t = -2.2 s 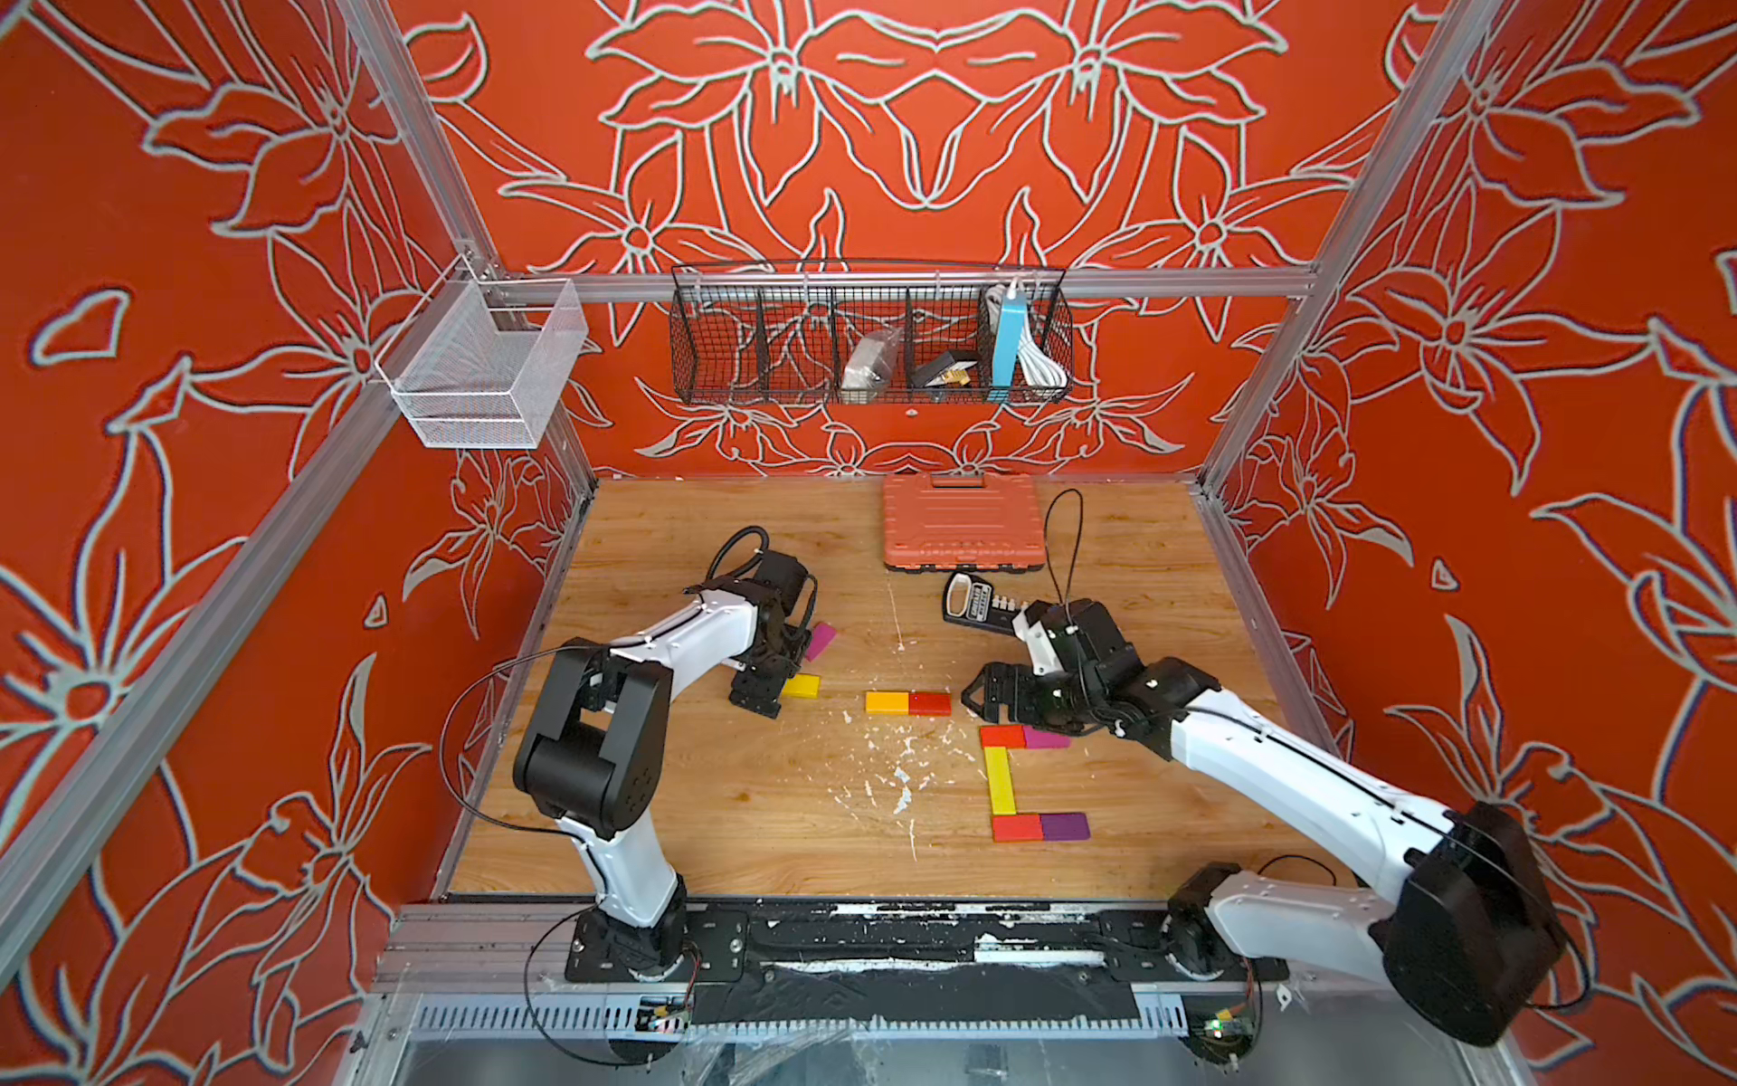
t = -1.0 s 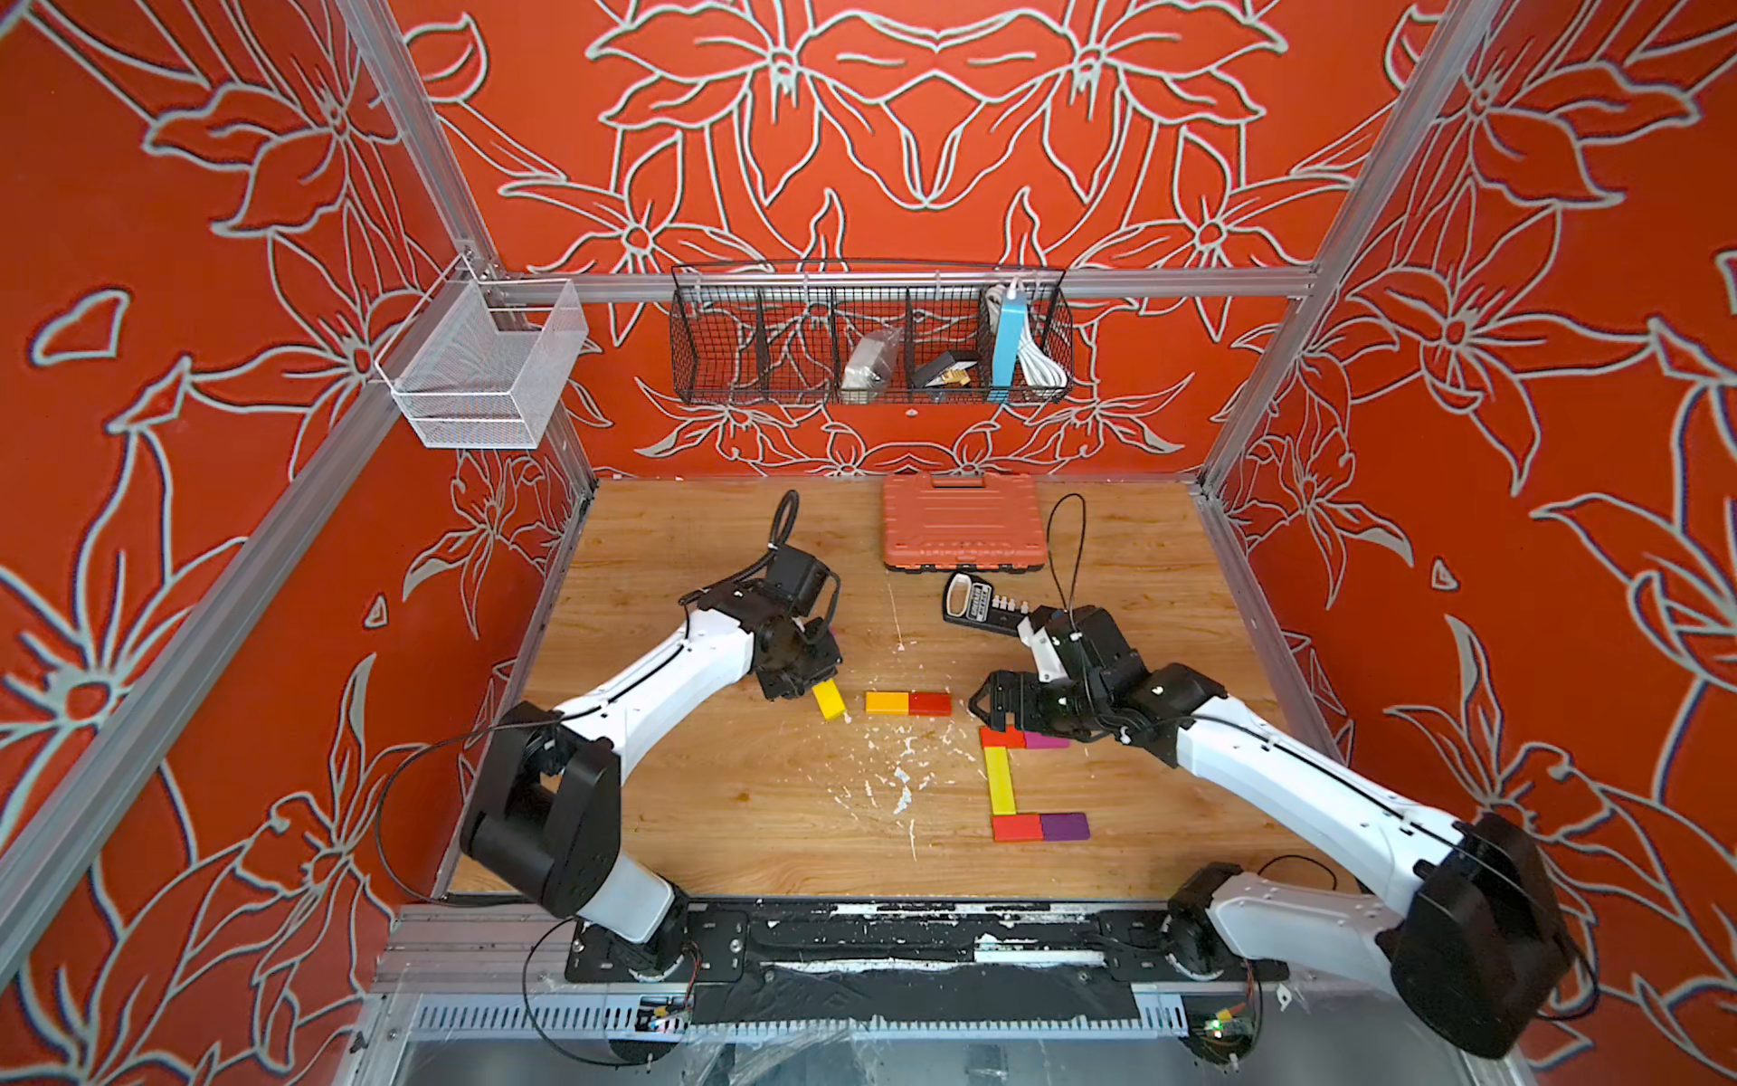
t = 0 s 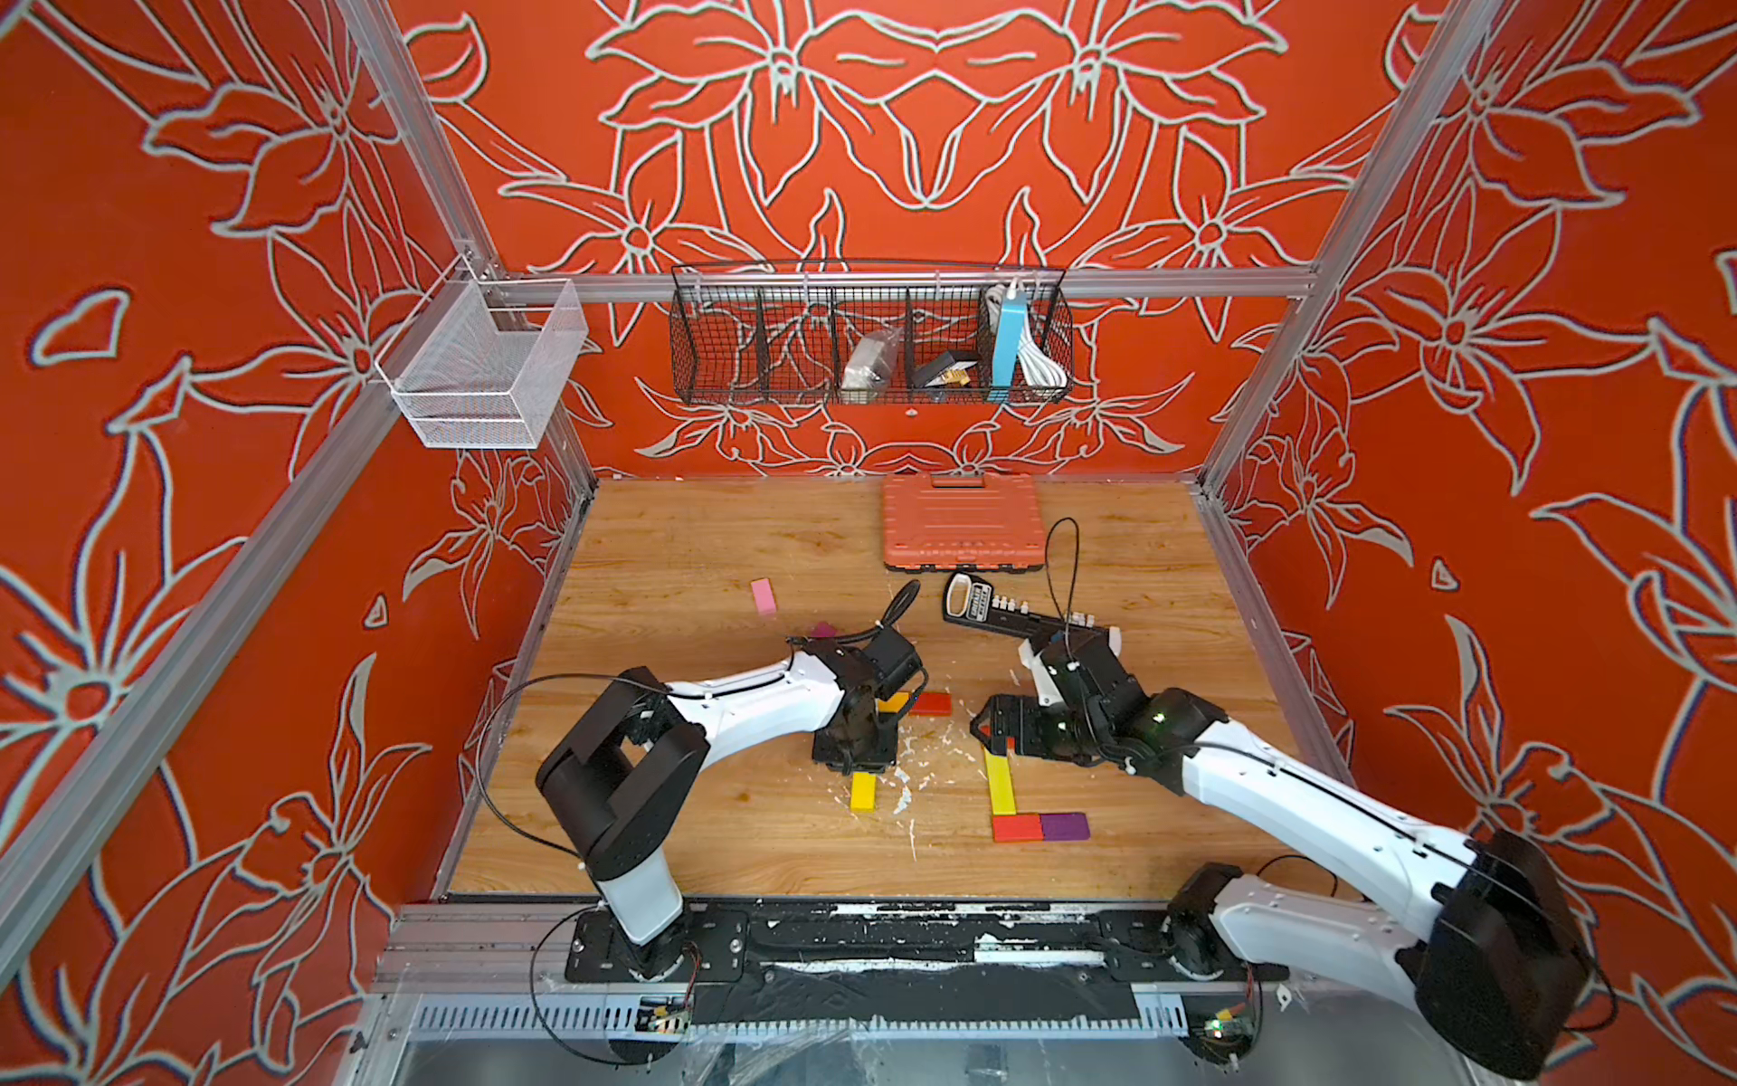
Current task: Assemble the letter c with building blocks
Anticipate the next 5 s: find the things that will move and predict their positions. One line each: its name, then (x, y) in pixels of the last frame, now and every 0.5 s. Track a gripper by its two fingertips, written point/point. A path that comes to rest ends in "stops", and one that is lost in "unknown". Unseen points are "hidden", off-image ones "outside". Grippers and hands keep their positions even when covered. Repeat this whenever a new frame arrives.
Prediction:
robot's left gripper: (858, 766)/(877, 767) (867, 755)/(885, 756) (867, 750)/(885, 751) (866, 746)/(885, 746) (846, 744)/(898, 744) (836, 787)/(896, 759) (861, 801)/(900, 750) (869, 795)/(900, 737) stops

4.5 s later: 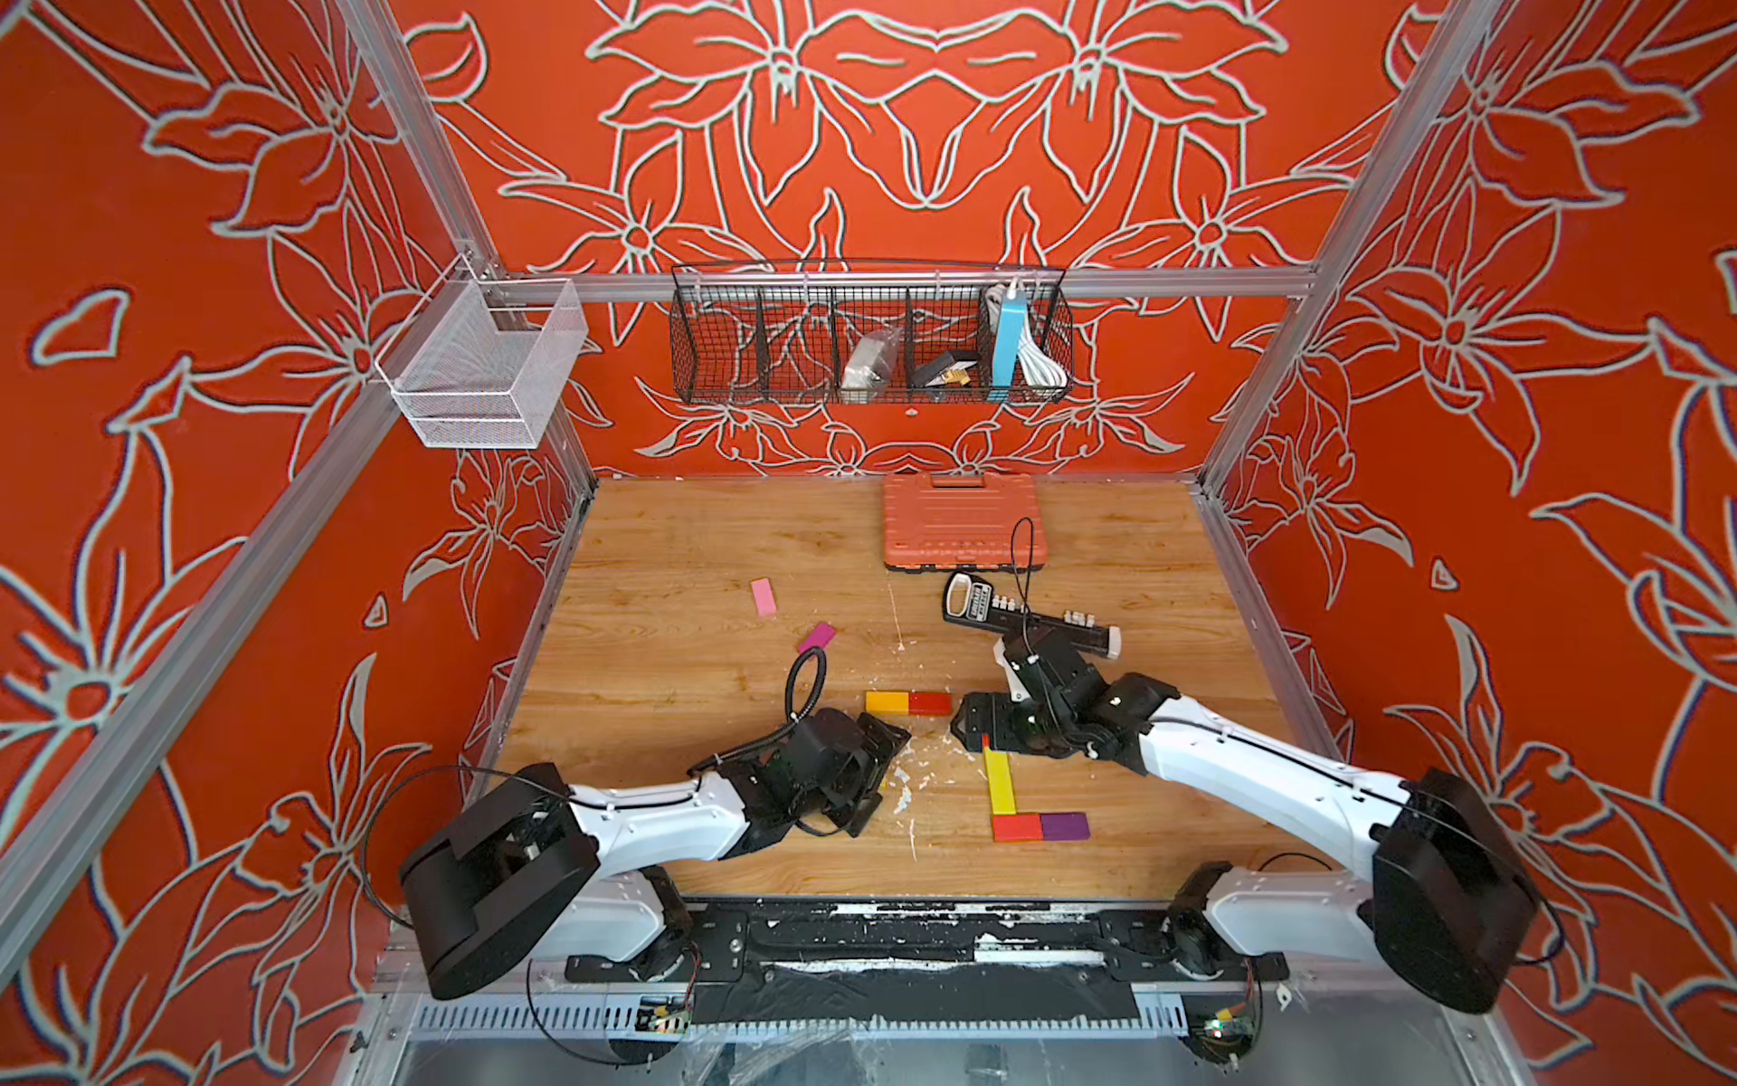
robot's left gripper: (879, 795)/(907, 736) (881, 794)/(909, 735) (882, 790)/(908, 731) (882, 786)/(907, 726) (883, 784)/(909, 725) (871, 787)/(902, 730) (842, 791)/(874, 733) (785, 684)/(835, 640) (793, 628)/(851, 625) (790, 634)/(836, 636) (795, 645)/(833, 646)

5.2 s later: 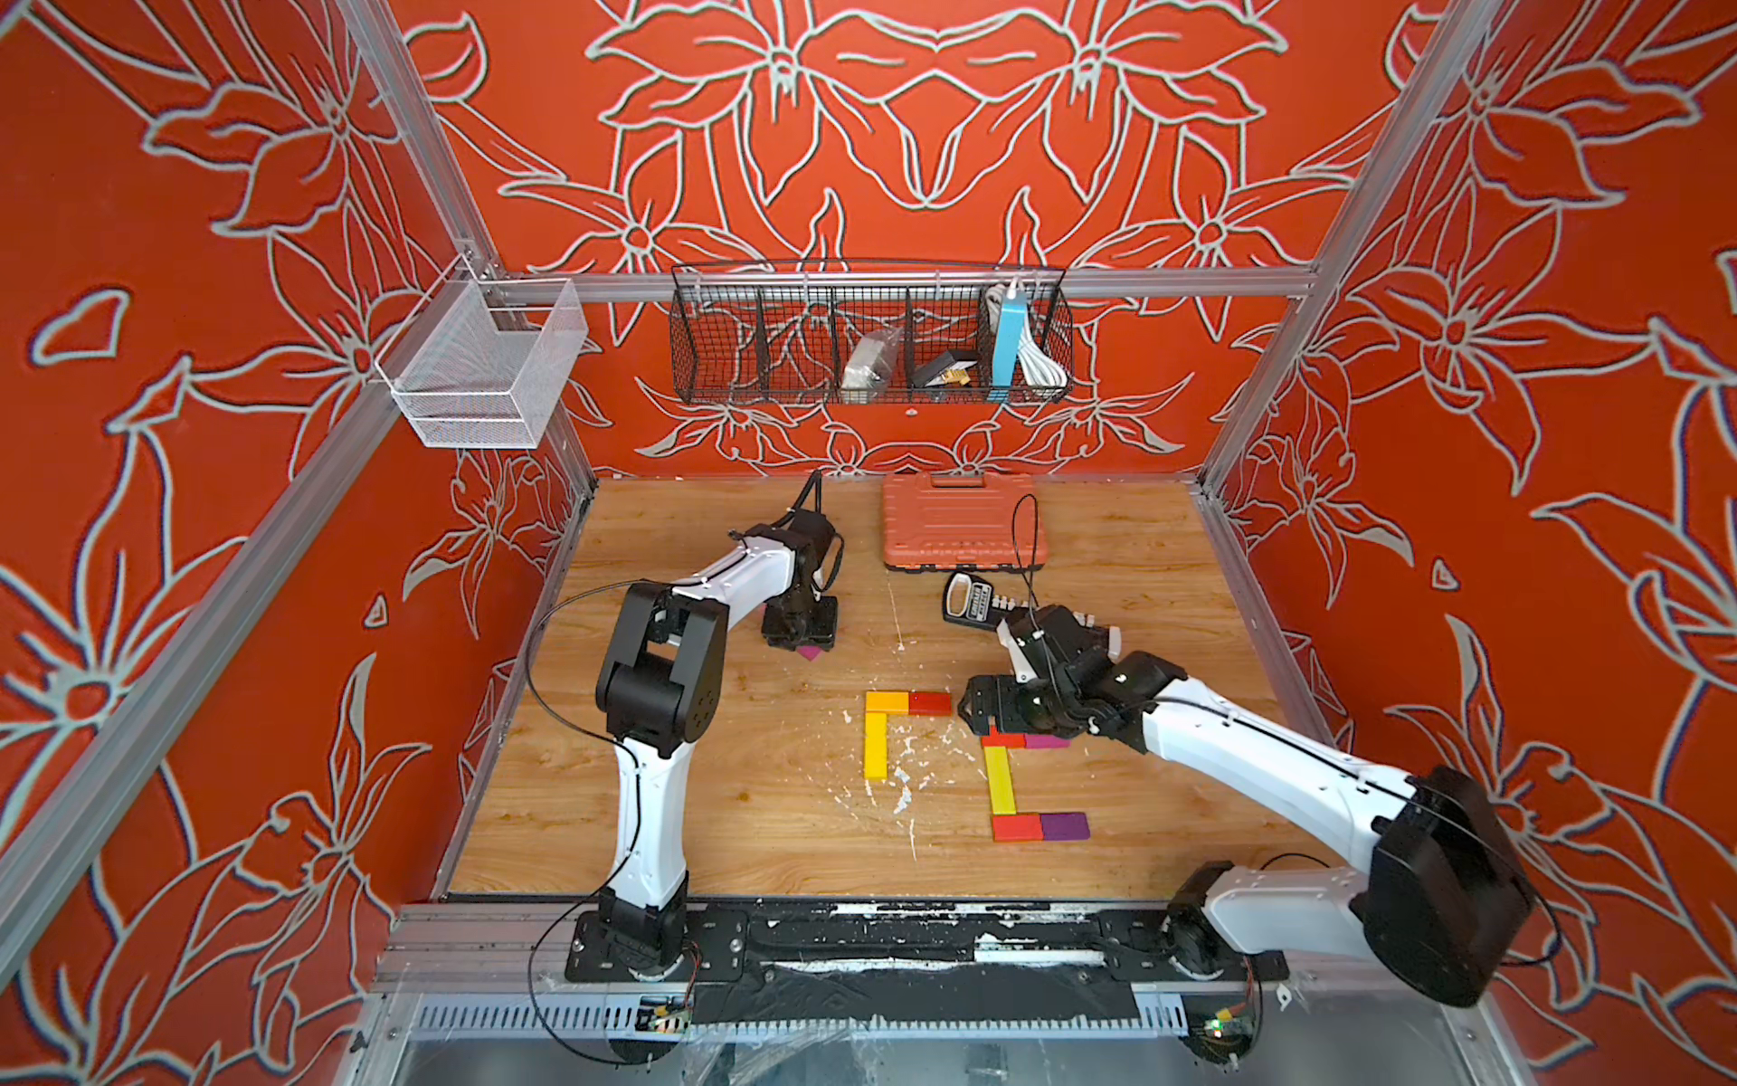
magenta block: (814, 641) (810, 643) hidden hidden hidden hidden (896, 817) hidden hidden hidden hidden
robot's left gripper: (797, 646)/(829, 647) (805, 646)/(822, 646) (822, 693)/(840, 696) (852, 792)/(870, 800) (876, 827)/(895, 840) (867, 801)/(911, 831) (784, 730)/(849, 729) (749, 730)/(804, 697) (734, 724)/(783, 683) stops
robot's right gripper: (960, 710)/(1020, 710) (961, 709)/(1022, 709) (973, 713)/(1034, 714) (995, 726)/(1058, 725) (997, 742)/(1060, 740) (999, 749)/(1060, 745) (957, 801)/(1013, 773) (902, 826)/(953, 776) (885, 838)/(932, 788) (880, 845)/(925, 798) (881, 840)/(913, 809)

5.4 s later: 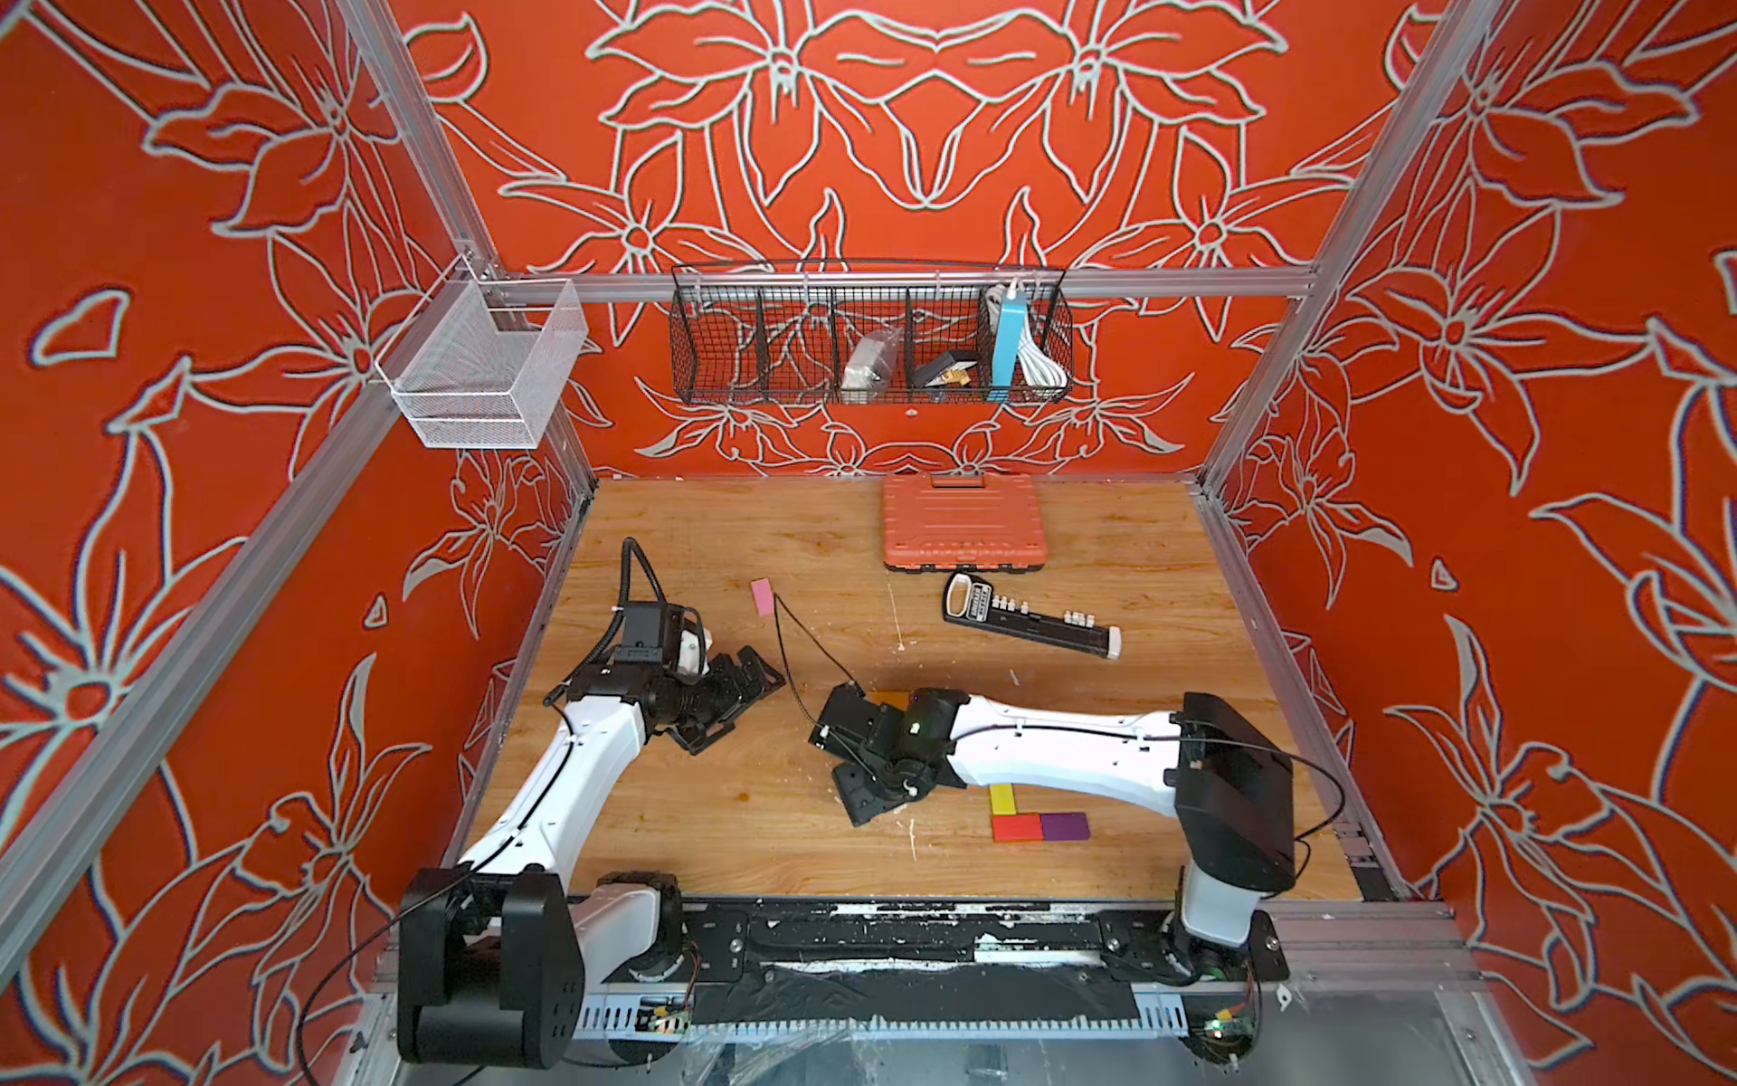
robot's left gripper: (735, 723)/(783, 681) (736, 723)/(784, 681) (737, 722)/(784, 681) (738, 721)/(784, 679) (740, 718)/(786, 677) (740, 718)/(786, 677) (740, 718)/(785, 676) (740, 718)/(785, 676) (739, 689)/(786, 646) (738, 624)/(793, 596) (739, 600)/(786, 584)
robot's right gripper: (849, 803)/(890, 783) (857, 789)/(903, 786) (870, 797)/(915, 797) (872, 802)/(916, 802) (864, 799)/(908, 800) (867, 793)/(911, 795) (866, 791)/(910, 793) (853, 790)/(913, 790) (904, 749)/(972, 757) (962, 728)/(1029, 739) (958, 734)/(1024, 741)

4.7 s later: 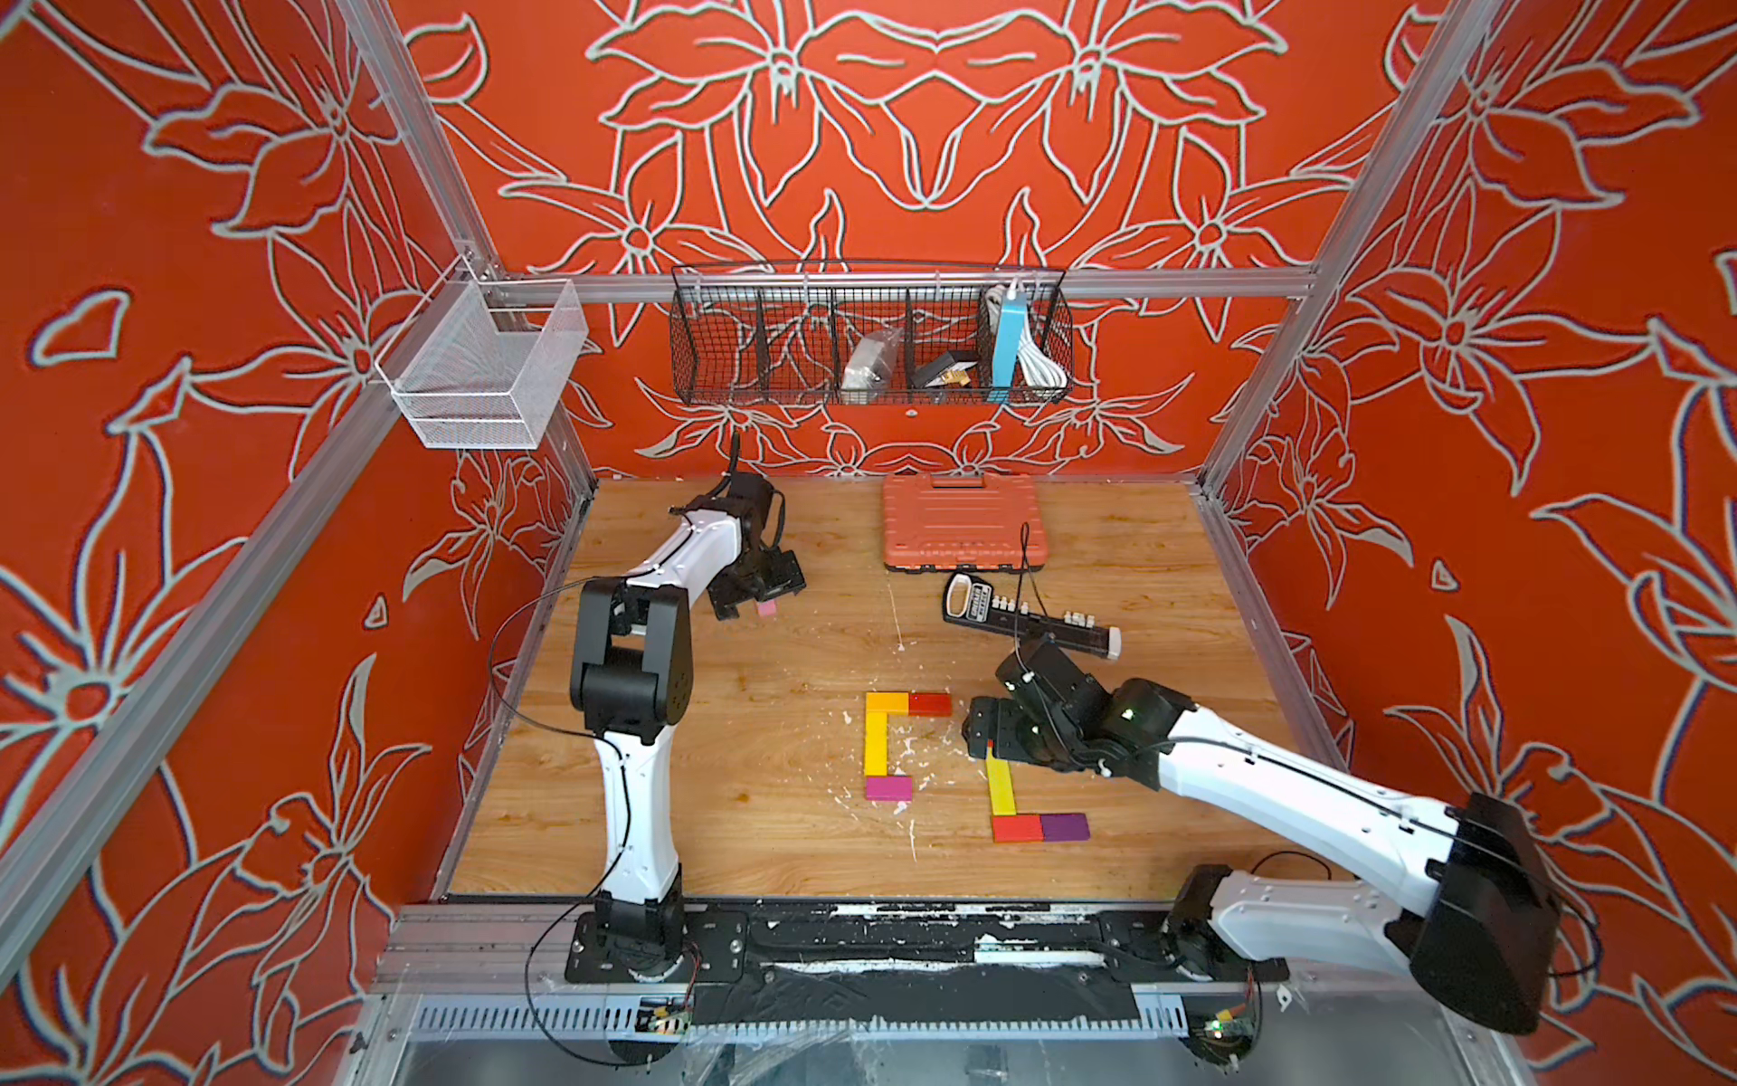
light pink block: (763, 595) (763, 595) (763, 597) (765, 608) hidden hidden hidden hidden (950, 782) hidden hidden
robot's left gripper: (739, 611)/(793, 590) (741, 599)/(781, 587) (746, 605)/(774, 597) (761, 615)/(777, 611) (873, 665)/(890, 670) (925, 749)/(943, 758) (936, 776)/(955, 785) (931, 782)/(960, 795) (879, 718)/(926, 724) (780, 683)/(843, 666) (774, 685)/(833, 662)
robot's right gripper: (965, 728)/(1031, 738) (953, 738)/(1019, 744) (954, 735)/(1019, 741) (960, 723)/(1025, 731) (1022, 751)/(1088, 766) (1044, 791)/(1110, 811) (1043, 786)/(1108, 803) (1044, 784)/(1109, 801) (1011, 755)/(1072, 756) (933, 795)/(981, 755) (930, 805)/(970, 758)

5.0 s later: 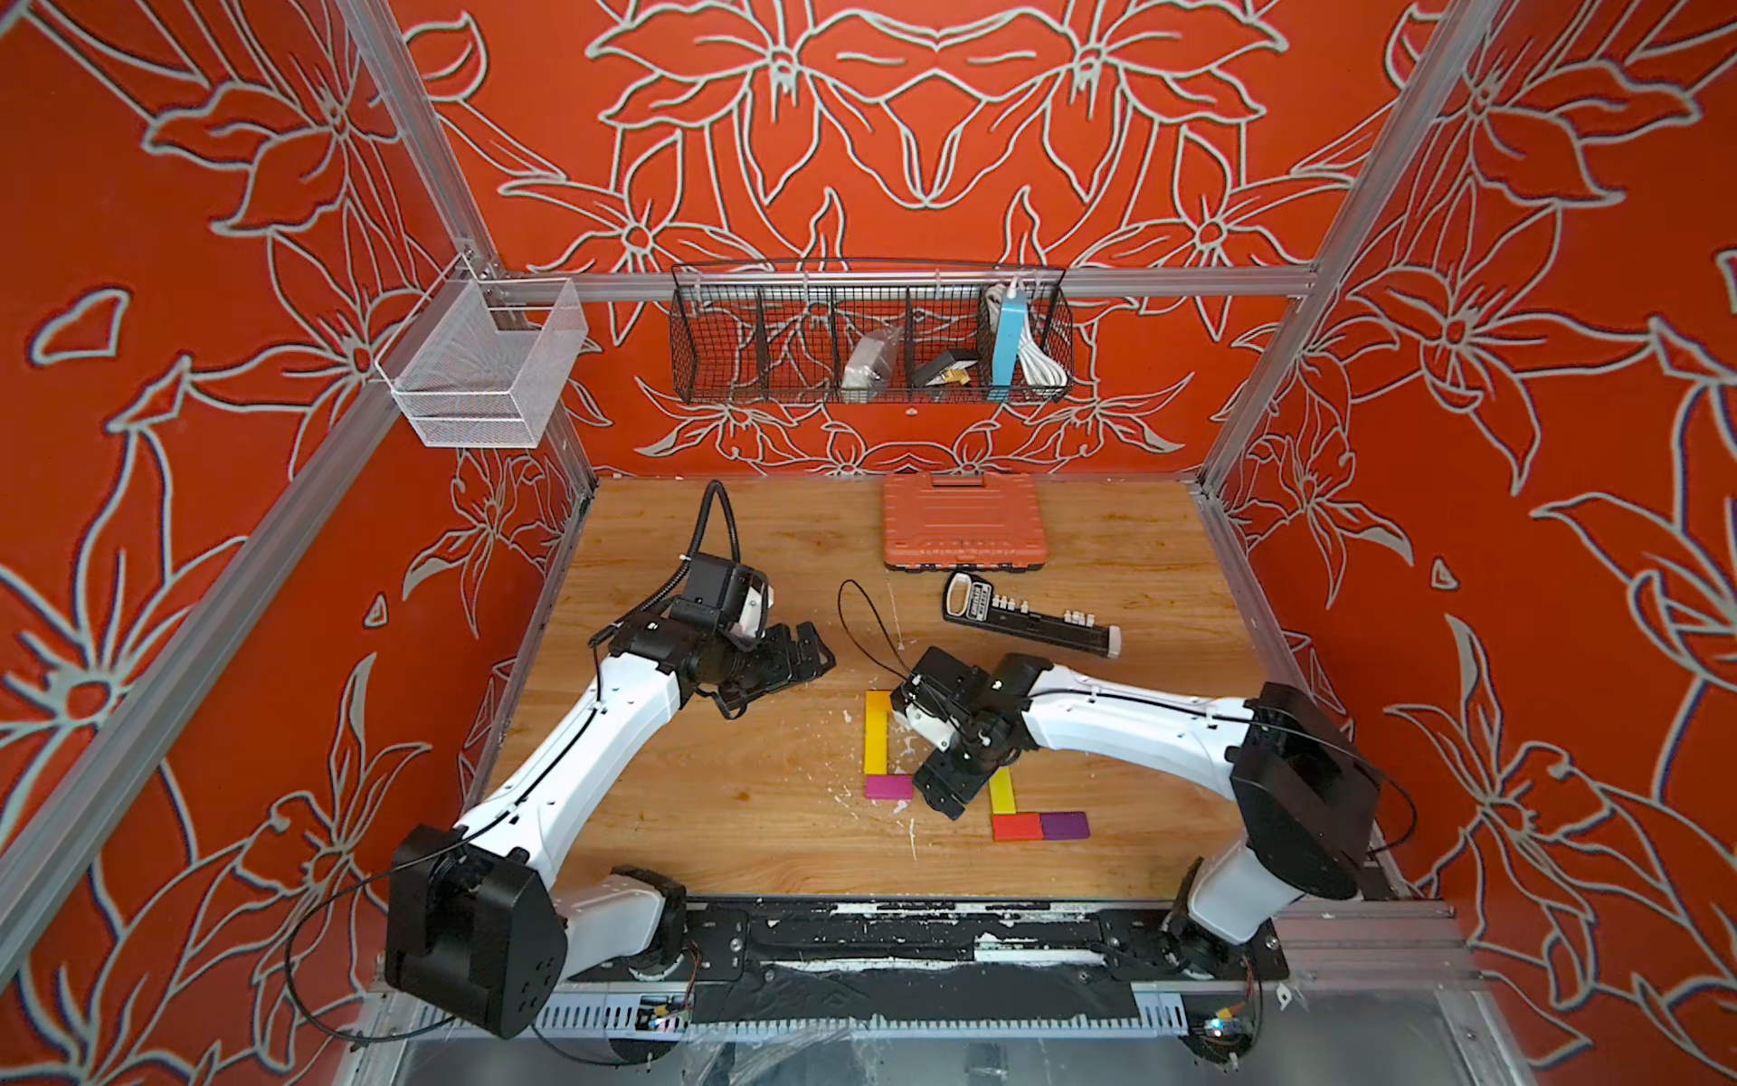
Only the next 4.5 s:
robot's right gripper: (930, 805)/(970, 758) (931, 812)/(970, 766) (930, 812)/(967, 765) (932, 811)/(965, 770) (923, 802)/(955, 772) (929, 788)/(973, 785) (924, 776)/(970, 781) (918, 784)/(967, 789) (912, 771)/(970, 778) (907, 765)/(971, 771)

